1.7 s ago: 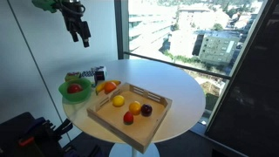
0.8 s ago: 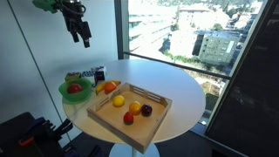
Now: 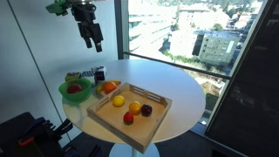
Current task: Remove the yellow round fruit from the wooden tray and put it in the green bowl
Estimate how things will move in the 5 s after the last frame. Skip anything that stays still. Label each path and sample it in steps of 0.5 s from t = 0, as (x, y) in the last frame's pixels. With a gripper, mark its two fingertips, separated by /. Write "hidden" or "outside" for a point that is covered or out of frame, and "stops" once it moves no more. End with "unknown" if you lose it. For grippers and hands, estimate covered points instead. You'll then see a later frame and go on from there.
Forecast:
gripper: (99, 52)/(91, 49) (104, 62)/(96, 57) (110, 70)/(100, 66) (112, 74)/(102, 69) (112, 76)/(101, 71) (114, 89)/(104, 82) (119, 96)/(111, 88) (123, 98)/(115, 90) (125, 99)/(118, 91) (124, 100)/(118, 93) (124, 102)/(119, 94)

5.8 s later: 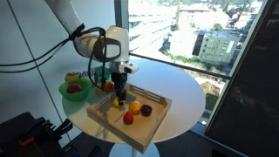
yellow lemon: (119, 102) (119, 101) (117, 94) (112, 84) (106, 79) (105, 80) (103, 79) (97, 77) (90, 76) (85, 78) (81, 80)
gripper: (121, 105)/(118, 99) (121, 105)/(119, 100) (120, 97)/(118, 92) (116, 86)/(112, 82) (109, 82)/(104, 78) (109, 82)/(104, 79) (107, 82)/(102, 79) (101, 79)/(96, 77) (94, 77)/(88, 75) (89, 79)/(83, 77) (86, 82)/(79, 80)

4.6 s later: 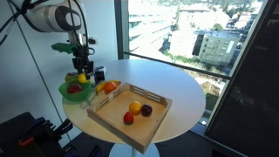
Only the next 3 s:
yellow lemon: (84, 78) (81, 80) (81, 82) (82, 84) (84, 86) stops
gripper: (88, 80)/(82, 78) (85, 82)/(79, 80) (85, 84)/(79, 81) (87, 83)/(78, 81) (88, 82)/(77, 78) (92, 77)/(82, 73) (92, 71)/(82, 67)

